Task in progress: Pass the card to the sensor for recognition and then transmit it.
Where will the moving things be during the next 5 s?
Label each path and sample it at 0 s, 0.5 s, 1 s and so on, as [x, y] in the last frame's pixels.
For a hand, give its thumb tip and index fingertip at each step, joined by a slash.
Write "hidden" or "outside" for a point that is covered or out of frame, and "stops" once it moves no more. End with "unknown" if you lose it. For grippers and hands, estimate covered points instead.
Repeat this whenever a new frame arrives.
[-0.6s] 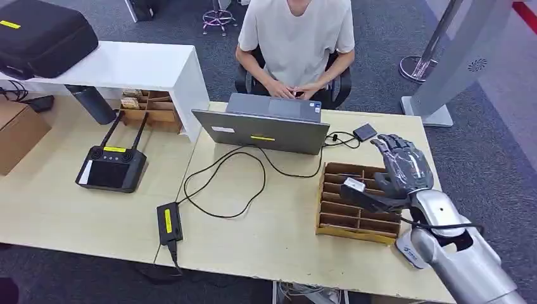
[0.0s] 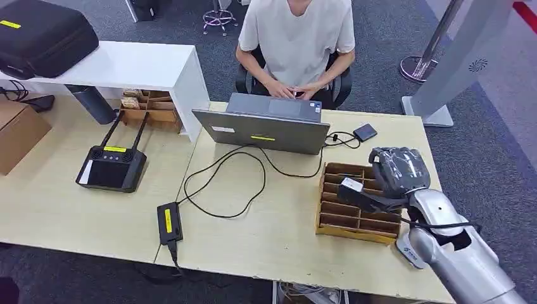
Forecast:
yellow-green printed card: hidden hidden hidden hidden [384, 174] [387, 164] [392, 148] [398, 132] [403, 100] [400, 89] [393, 92]
robot hand: [376, 170]/[371, 160] [376, 178]/[372, 151] [377, 186]/[374, 142] [383, 188]/[381, 139] [390, 180]/[388, 155] [395, 164]/[393, 153] [400, 145]/[398, 133] [405, 126]/[403, 113] [413, 94]/[410, 80] [408, 85]/[405, 70] [401, 88]/[397, 72]
human hand on the right: [294, 89]/[298, 98] [294, 89]/[298, 98] [294, 89]/[298, 98] [294, 89]/[298, 98] [294, 89]/[298, 98] [295, 89]/[299, 98] [296, 89]/[302, 99] [298, 88]/[304, 99] [350, 85]/[362, 96] [390, 72]/[391, 86] [392, 72]/[391, 86]

